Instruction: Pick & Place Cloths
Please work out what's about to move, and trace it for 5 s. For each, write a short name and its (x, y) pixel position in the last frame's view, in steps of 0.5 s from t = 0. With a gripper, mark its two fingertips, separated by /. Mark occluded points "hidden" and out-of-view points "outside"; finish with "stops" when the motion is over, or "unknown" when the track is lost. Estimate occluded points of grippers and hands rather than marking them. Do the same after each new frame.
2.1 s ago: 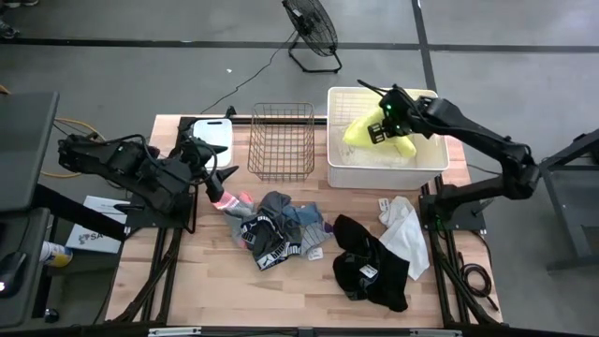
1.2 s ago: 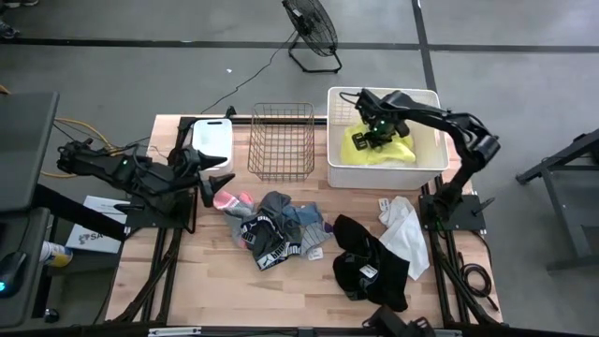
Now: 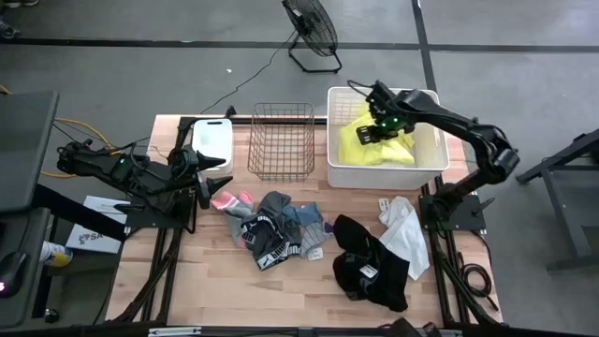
white garment: (403, 236) (403, 236) (403, 236) (403, 236) (403, 236) (403, 236) (403, 236) (403, 236) (403, 235) (393, 230) (367, 218)
robot's right gripper: (371, 141)/(377, 139) (376, 135)/(386, 133) (385, 158)/(396, 156) (396, 190)/(408, 188) (396, 218)/(408, 213) (404, 234)/(419, 229) (399, 231)/(421, 228) (390, 234)/(409, 234) (399, 233)/(406, 233) (393, 229)/(394, 229) (368, 222)/(369, 222)

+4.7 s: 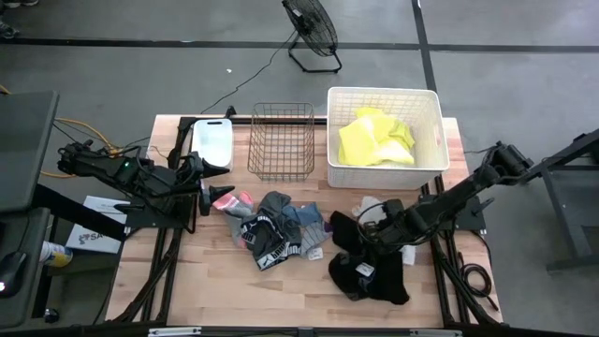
white garment: (387, 227) (355, 212) (336, 195) (318, 178) (304, 165) (297, 156) (289, 160) (289, 164) (288, 167) (288, 171) (288, 176)
robot's left gripper: (230, 170)/(235, 186) (231, 170)/(235, 186) (235, 173)/(237, 190) (250, 178)/(251, 197) (267, 181)/(268, 203) (278, 178)/(282, 201) (279, 169)/(287, 191) (282, 172)/(289, 194) (282, 173)/(289, 196) (283, 176)/(289, 196) (285, 181)/(288, 191)
robot's right gripper: (383, 228)/(384, 228) (361, 218)/(362, 218) (337, 205)/(338, 205) (318, 189)/(318, 189) (314, 166)/(314, 166) (298, 163)/(299, 163) (287, 174)/(288, 173) (284, 181)/(285, 180) (283, 184)/(283, 184) (278, 193)/(278, 192) (277, 195)/(277, 194)

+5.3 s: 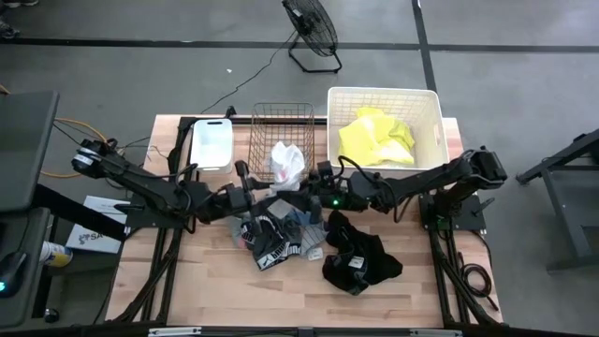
white garment: (285, 178) (283, 177) (282, 168) (280, 151) (273, 141) (275, 140) (276, 140) (277, 141) (281, 143) (287, 145) (292, 146)
robot's left gripper: (284, 180)/(287, 188) (285, 180)/(285, 182) (285, 167)/(285, 168) (287, 150)/(288, 152) (281, 133)/(282, 135) (282, 131)/(283, 132) (285, 136)/(286, 137) (286, 134)/(287, 134) (288, 134)/(290, 137) (286, 131)/(295, 141) (282, 124)/(290, 134)
robot's right gripper: (277, 198)/(277, 194) (295, 206)/(298, 194) (311, 188)/(317, 178) (312, 189)/(319, 179) (312, 187)/(320, 177) (312, 188)/(320, 177) (313, 186)/(321, 176) (314, 187)/(323, 177) (314, 187)/(323, 177) (313, 189)/(322, 179) (316, 196)/(325, 187)

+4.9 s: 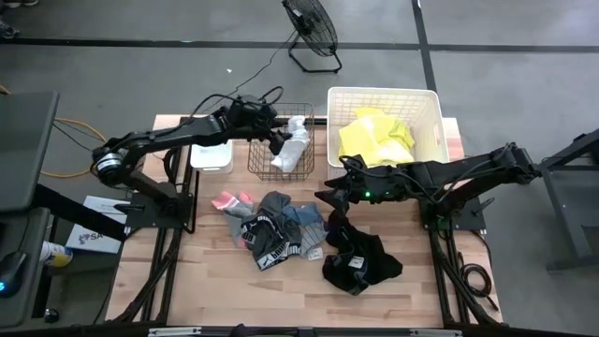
black garment: (358, 256) (358, 256) (358, 256) (358, 256) (358, 256) (358, 256) (358, 256) (359, 259) (360, 265) (361, 266) (358, 243)
robot's left gripper: (283, 124)/(291, 134) (280, 133)/(284, 142) (278, 165)/(278, 168) (266, 190)/(266, 190) (236, 200)/(236, 200) (227, 203)/(227, 204) stops
robot's right gripper: (316, 194)/(325, 185) (320, 211)/(327, 201) (341, 240)/(348, 227) (358, 240)/(369, 230) (355, 250)/(370, 242) (350, 252)/(370, 243) (344, 245)/(364, 238) (342, 249)/(362, 242) (346, 256)/(366, 251) (357, 259)/(358, 258) (359, 238)/(359, 238)

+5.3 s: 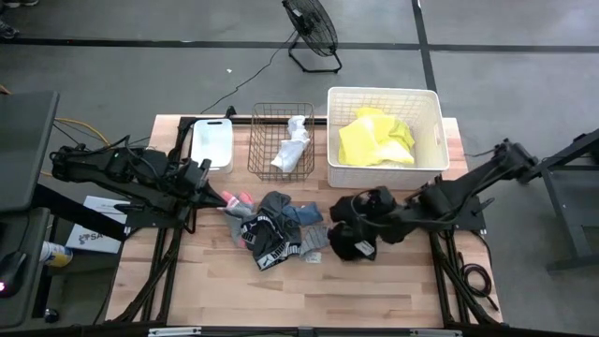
black garment: (356, 229) (336, 208) (321, 190) (316, 181) (320, 158) (311, 146) (294, 163) (288, 174) (285, 183) (284, 187) (283, 190)
robot's left gripper: (229, 204)/(228, 204) (248, 198)/(248, 199) (271, 183)/(271, 192) (286, 179)/(286, 198) (288, 172)/(291, 191) (284, 160)/(290, 181) (285, 161)/(290, 182) (287, 167)/(290, 189) (292, 177)/(293, 193) (291, 183)/(292, 193) (287, 184)/(287, 186)
robot's right gripper: (354, 224)/(355, 224) (336, 205)/(336, 205) (327, 192)/(328, 191) (325, 180)/(325, 179) (325, 157)/(325, 157) (312, 146)/(313, 146) (293, 167)/(293, 166) (286, 179)/(286, 179) (282, 187)/(282, 187) (283, 193)/(282, 191) (291, 197)/(290, 192)

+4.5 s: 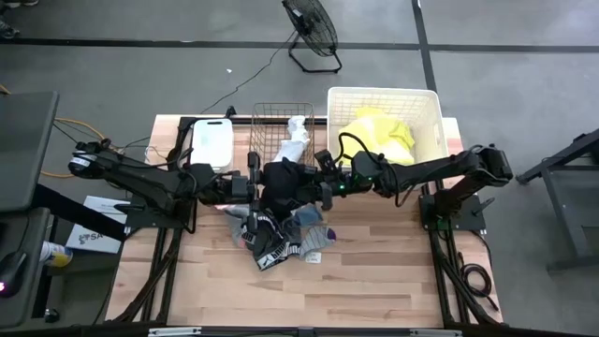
black garment: (284, 187) (283, 190) (277, 171) (272, 151) (272, 139) (278, 140) (280, 142) (274, 146) (276, 148) (284, 149) (283, 149)
robot's left gripper: (291, 183)/(292, 193) (287, 184)/(287, 186) (270, 160)/(271, 162) (268, 139)/(269, 140) (276, 131)/(277, 132) (284, 129)/(285, 130) (286, 132)/(287, 133) (277, 141)/(278, 142) (278, 140)/(283, 143) (282, 133)/(290, 140) (277, 129)/(282, 136)
robot's right gripper: (283, 193)/(282, 191) (291, 197)/(290, 192) (312, 182)/(313, 176) (320, 169)/(323, 162) (321, 167)/(324, 160) (321, 166)/(325, 160) (322, 167)/(326, 161) (322, 167)/(326, 161) (322, 166)/(326, 160) (322, 168)/(326, 162) (322, 181)/(324, 173)

